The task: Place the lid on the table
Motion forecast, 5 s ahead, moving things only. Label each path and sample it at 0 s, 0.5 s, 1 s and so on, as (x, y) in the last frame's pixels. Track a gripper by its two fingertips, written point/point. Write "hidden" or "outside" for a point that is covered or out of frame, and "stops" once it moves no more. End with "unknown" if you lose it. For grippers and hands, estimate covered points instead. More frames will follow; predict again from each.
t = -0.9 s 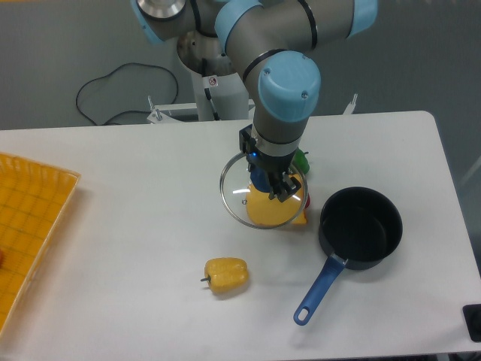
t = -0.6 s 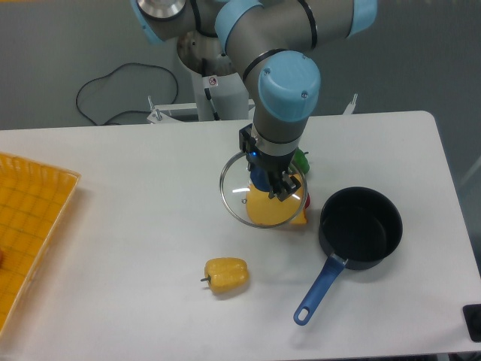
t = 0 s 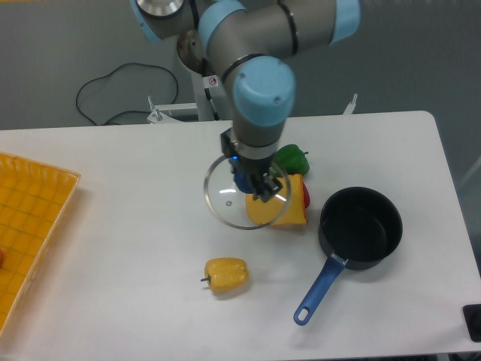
glass lid with blue knob: (247, 190) (184, 198) (149, 217) (143, 225) (138, 233) (138, 238) (138, 241) (138, 241) (139, 242) stops
gripper: (257, 193)/(241, 174) (187, 200)/(171, 182) (153, 220)/(136, 206) (144, 227)/(127, 212) (140, 237)/(124, 223) (140, 244)/(124, 231) (140, 246)/(124, 232) (142, 247)/(125, 233) (141, 247)/(125, 233) (142, 248)/(125, 233) (146, 250)/(123, 230)

